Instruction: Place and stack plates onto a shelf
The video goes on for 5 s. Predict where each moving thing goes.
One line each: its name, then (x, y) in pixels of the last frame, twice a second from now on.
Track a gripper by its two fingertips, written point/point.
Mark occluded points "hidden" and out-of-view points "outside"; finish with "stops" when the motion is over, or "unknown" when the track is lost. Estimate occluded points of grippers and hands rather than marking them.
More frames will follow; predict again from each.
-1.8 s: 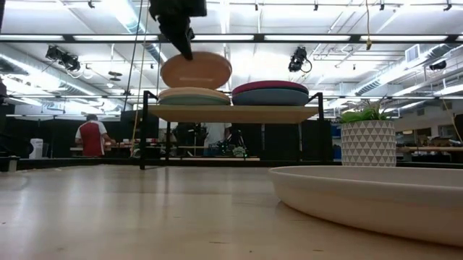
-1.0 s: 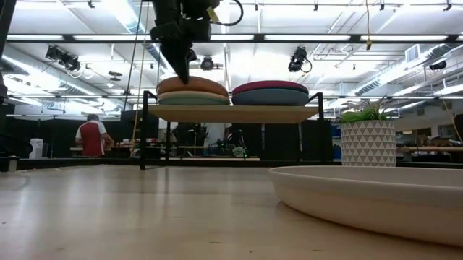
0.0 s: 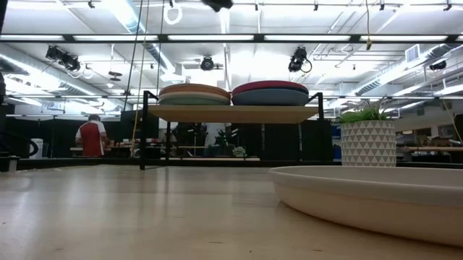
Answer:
beige plate: (399, 201) (399, 201) (399, 201) (399, 201) (370, 209) (370, 209) (387, 209) (322, 76) (238, 39) (215, 48) (201, 67)
robot's left gripper: (229, 9)/outside (248, 30)/(237, 17) (295, 61)/(270, 55) (328, 137)/(287, 146) (351, 163)/(320, 180) (289, 130)/(225, 137) (279, 208)/(254, 216) (230, 47)/(228, 47) (207, 31)/(207, 30) (204, 37)/(203, 37) (189, 53)/(188, 52)

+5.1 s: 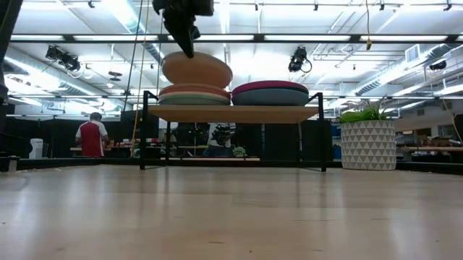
beige plate: (197, 72) (195, 89) stops
red plate: hidden hidden hidden hidden hidden hidden hidden hidden (293, 16) (261, 16) (256, 35)
robot's left gripper: (191, 57)/(191, 57) (198, 72)/(197, 71) (224, 19)/(223, 9) outside (210, 2)/outside outside outside outside outside outside outside
robot's right gripper: outside outside outside (378, 7)/(370, 23) outside/(462, 87) outside outside (425, 89)/(424, 90) (303, 54)/(303, 54) (278, 36)/(279, 37) (279, 45)/(280, 46)

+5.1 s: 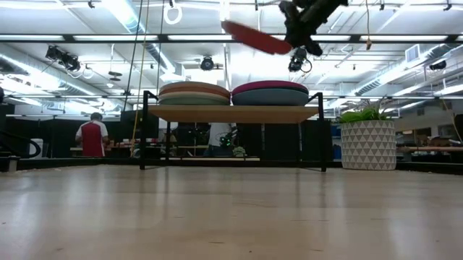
red plate: (256, 38) (265, 66) (271, 79) (270, 86) stops
robot's left gripper: outside (163, 0)/outside (163, 2)/outside outside (131, 4)/(132, 1) (118, 38)/(118, 38) (121, 57)/(121, 57) (124, 71)/(124, 71) (116, 99)/(116, 98) (118, 94)/(118, 93) (118, 94)/(118, 93)
robot's right gripper: (280, 49)/(280, 49) (288, 73)/(289, 74) (292, 87)/(293, 88) (291, 68)/(295, 72) (295, 52)/(298, 57) (305, 53)/(307, 59) (335, 64)/(337, 72) (346, 79)/(347, 89) (348, 108)/(350, 116) stops

